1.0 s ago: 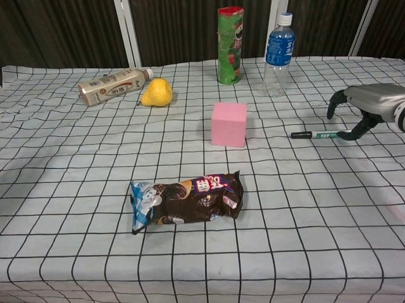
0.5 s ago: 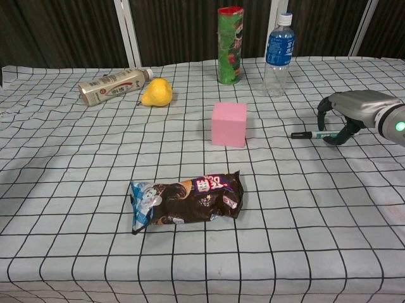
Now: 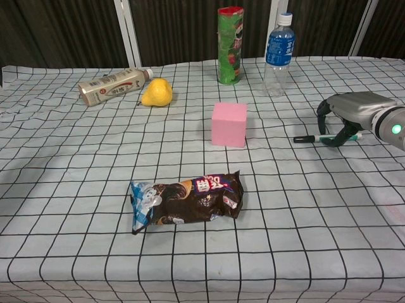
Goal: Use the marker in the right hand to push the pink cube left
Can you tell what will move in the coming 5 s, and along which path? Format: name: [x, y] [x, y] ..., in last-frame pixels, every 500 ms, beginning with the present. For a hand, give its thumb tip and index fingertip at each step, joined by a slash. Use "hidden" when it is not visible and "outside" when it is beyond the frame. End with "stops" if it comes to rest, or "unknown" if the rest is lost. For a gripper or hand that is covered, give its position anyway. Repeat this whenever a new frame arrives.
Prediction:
green and white marker with black cap: [328, 138] [330, 138] [331, 138] [325, 136] [303, 121] [259, 126] [209, 125] [194, 129] [318, 95] [354, 124] [361, 137]
pink cube: [229, 124] [229, 124] [229, 124] [229, 124] [229, 124] [207, 126] [161, 129] [146, 135] stops
silver robot hand: [323, 140]/[323, 133] [323, 141]/[324, 133] [323, 140]/[325, 133] [317, 139]/[319, 131] [296, 123]/[299, 116] [252, 128]/[254, 120] [202, 128]/[206, 120] [189, 131]/[192, 124] [311, 98]/[313, 88] [346, 127]/[348, 118] [363, 137]/[353, 118]

